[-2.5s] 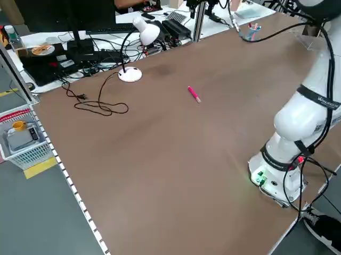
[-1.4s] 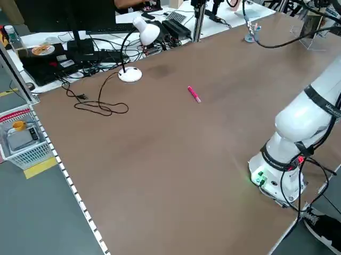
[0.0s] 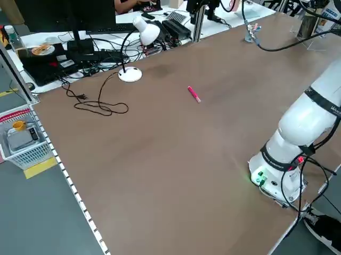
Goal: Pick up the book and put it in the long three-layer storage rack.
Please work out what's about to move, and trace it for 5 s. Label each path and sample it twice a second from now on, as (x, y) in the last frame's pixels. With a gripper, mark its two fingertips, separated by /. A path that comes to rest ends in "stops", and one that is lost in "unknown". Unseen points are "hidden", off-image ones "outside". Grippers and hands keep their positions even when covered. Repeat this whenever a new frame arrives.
black two-finger gripper: (193, 23)/(210, 20) (193, 18)/(210, 15) (192, 13)/(210, 10) (192, 12)/(209, 8) stops

